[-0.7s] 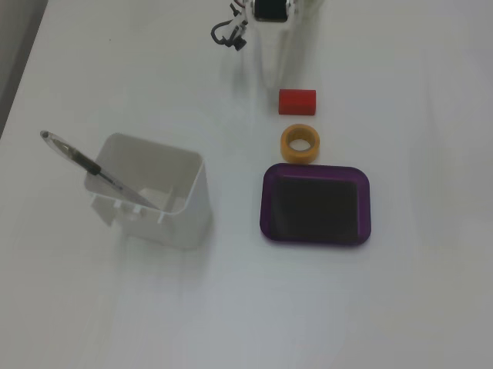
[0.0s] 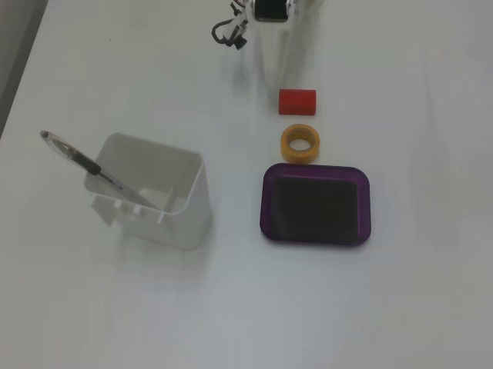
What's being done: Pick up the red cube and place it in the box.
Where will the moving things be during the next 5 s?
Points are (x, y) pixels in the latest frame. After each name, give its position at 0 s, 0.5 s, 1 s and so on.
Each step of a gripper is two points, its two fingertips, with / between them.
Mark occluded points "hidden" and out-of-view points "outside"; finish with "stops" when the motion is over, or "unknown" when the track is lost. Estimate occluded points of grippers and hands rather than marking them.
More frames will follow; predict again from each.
red cube: (297, 102) (297, 102) (297, 102) (297, 102) (299, 96) (318, 80) (328, 99) (300, 176) (299, 190) (298, 203) (297, 204)
gripper: (271, 77)/(271, 77) (298, 68)/(298, 73) (296, 76)/(296, 99) (296, 89)/(296, 112) (296, 92)/(296, 97) (315, 69)/(316, 72) (333, 119)/(334, 121) (301, 175)/(301, 179) (299, 192)/(299, 196) (299, 188)/(299, 205) (301, 85)/(300, 97)

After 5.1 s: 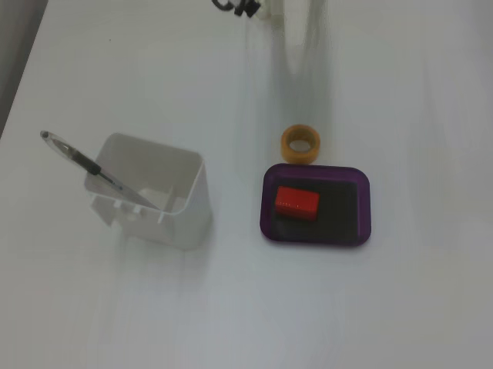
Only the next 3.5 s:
gripper: (300, 58)/(299, 67) (293, 43)/(291, 41) (292, 85)/(290, 92) (291, 86)/(291, 89) stops

